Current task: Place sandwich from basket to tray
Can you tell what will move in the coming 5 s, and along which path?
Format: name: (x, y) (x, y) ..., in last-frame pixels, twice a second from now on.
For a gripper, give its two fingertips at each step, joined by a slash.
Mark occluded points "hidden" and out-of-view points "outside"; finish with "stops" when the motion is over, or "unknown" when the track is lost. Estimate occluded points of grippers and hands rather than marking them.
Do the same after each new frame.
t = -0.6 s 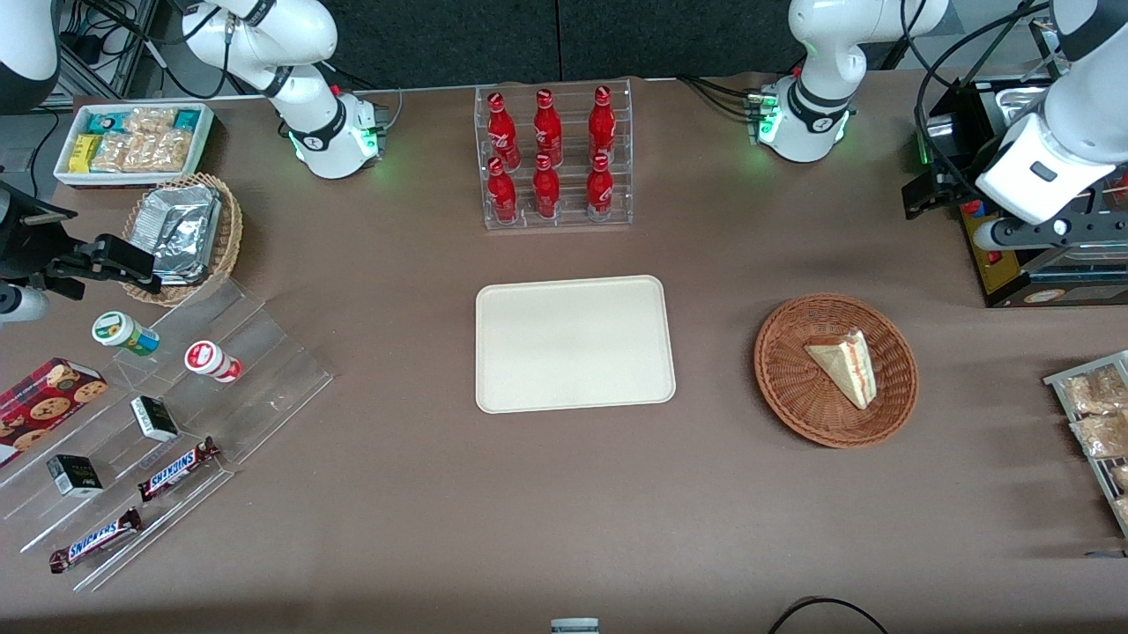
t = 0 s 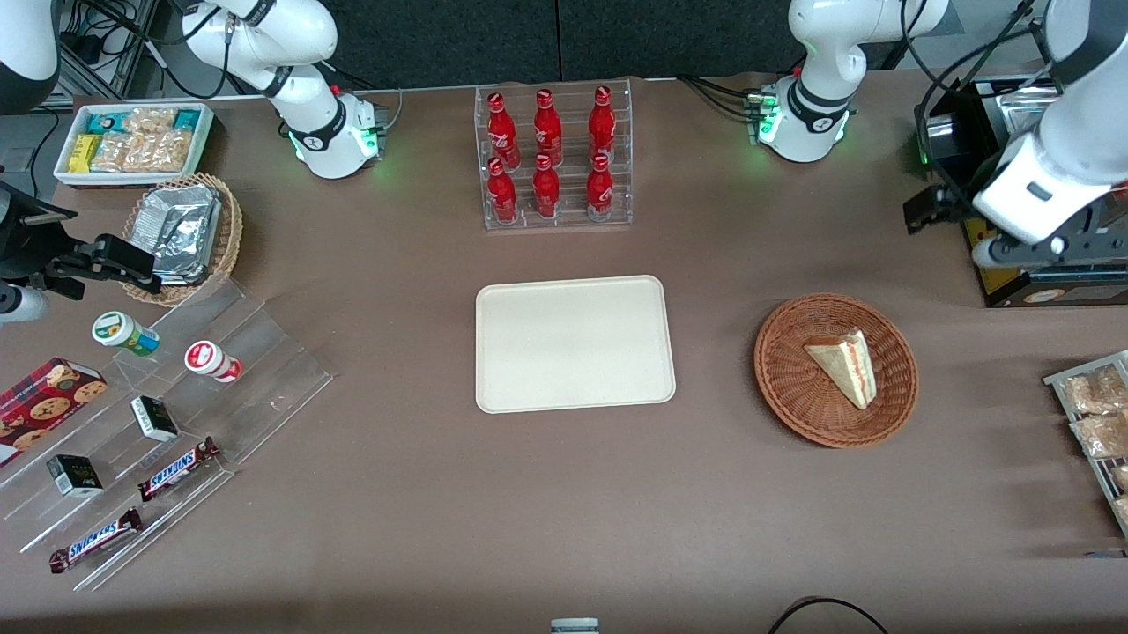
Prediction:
triangular sandwich: (846, 366) (846, 366) (846, 366) (846, 366) (846, 366) (846, 366) (835, 365) (811, 361) (770, 356) (661, 349) (595, 350)
gripper: (912, 228)/(983, 224) (882, 293)/(941, 278) (876, 339)/(921, 313) (857, 362)/(895, 334) (846, 369)/(881, 340) (833, 362)/(868, 334) (836, 355)/(853, 343) (836, 343)/(847, 336) (769, 329)/(778, 326) (657, 320)/(666, 319) (594, 325)/(603, 325)

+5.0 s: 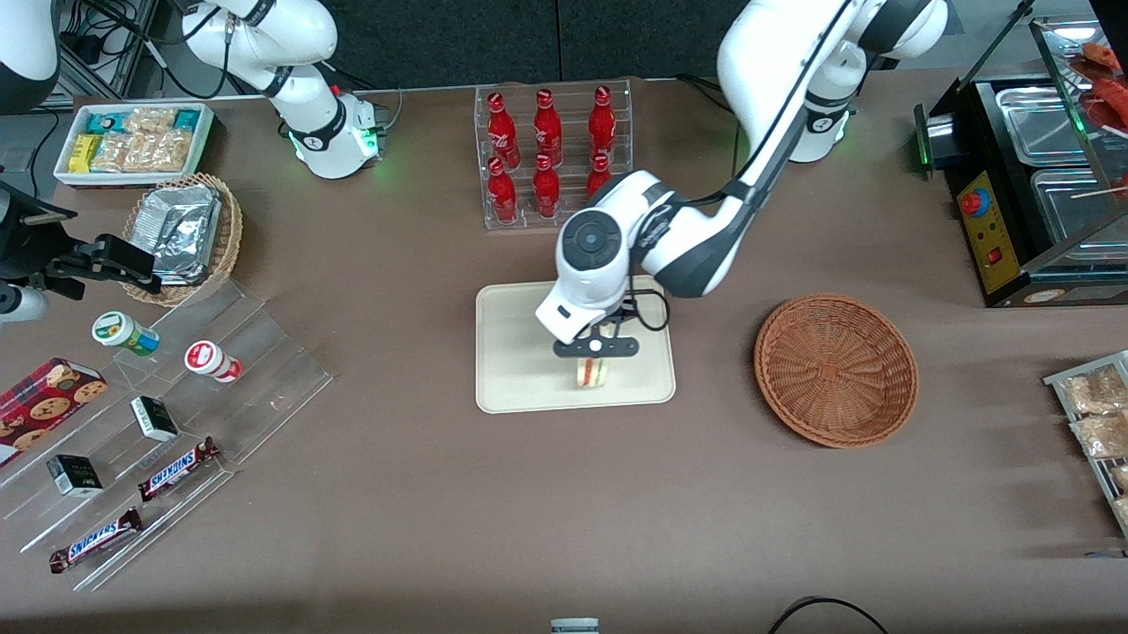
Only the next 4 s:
gripper: (593, 326)/(601, 325) (584, 329)/(592, 329) (587, 334)/(594, 333) (582, 331)/(596, 330) (566, 332)/(609, 328) (559, 335)/(608, 330) (614, 357)/(669, 342) (724, 373)/(782, 355) (833, 328)/(896, 316)

